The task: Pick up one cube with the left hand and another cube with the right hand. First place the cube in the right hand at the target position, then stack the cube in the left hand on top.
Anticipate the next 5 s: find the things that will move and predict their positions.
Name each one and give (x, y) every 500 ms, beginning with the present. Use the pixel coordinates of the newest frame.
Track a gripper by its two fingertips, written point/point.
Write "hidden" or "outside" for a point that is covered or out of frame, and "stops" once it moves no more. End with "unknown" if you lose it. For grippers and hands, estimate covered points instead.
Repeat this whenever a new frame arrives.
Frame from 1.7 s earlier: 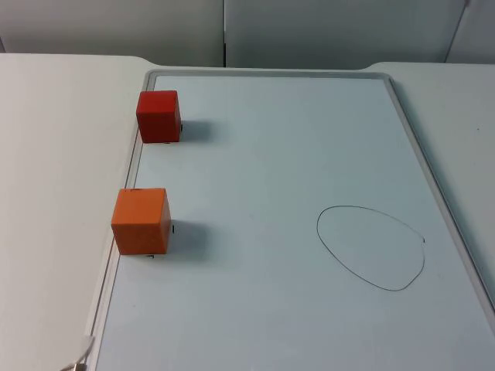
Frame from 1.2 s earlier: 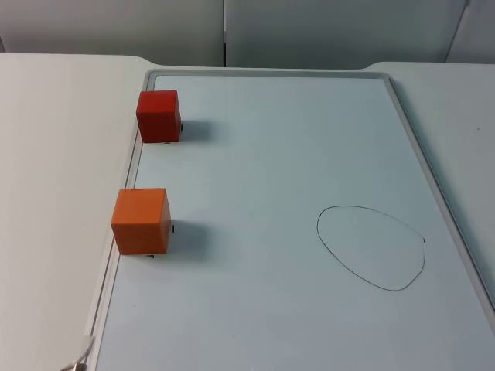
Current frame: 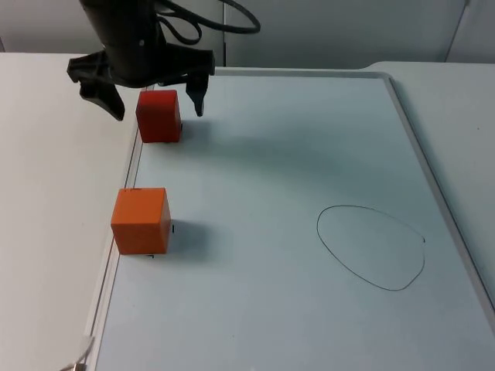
right gripper: outside outside outside outside outside outside outside outside (207, 159)/(224, 112) (144, 226)/(156, 172) (138, 257)/(152, 194)

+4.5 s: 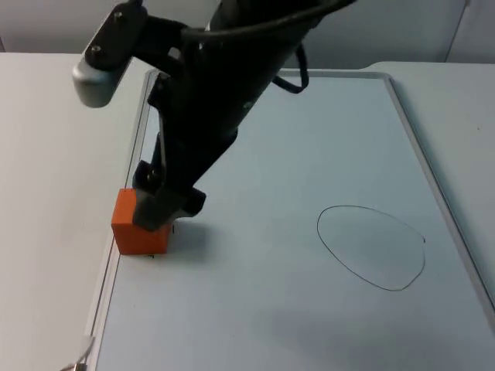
orange cube: (142, 221) (142, 221) (142, 221) (142, 221) (141, 220) hidden hidden hidden (490, 126) (470, 139) (383, 225)
right gripper: (144, 226)/(156, 172) (138, 257)/(152, 194) (130, 262)/(145, 198) (131, 250)/(144, 199) (142, 240)/(149, 199) outside outside outside (487, 124)/(493, 97) (459, 139)/(486, 114) (367, 232)/(396, 202)

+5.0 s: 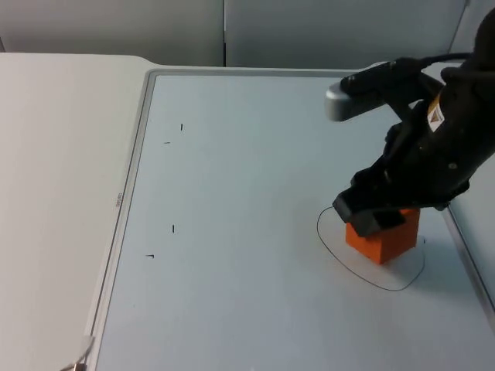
red cube: hidden hidden hidden hidden hidden hidden (285, 37) (315, 74) (366, 135) (397, 176) (398, 188)
left gripper: outside outside outside outside outside outside (249, 12)/(325, 54) (284, 50)/(350, 93) (341, 113)/(393, 158) (376, 155)/(418, 201) (377, 167)/(418, 213)

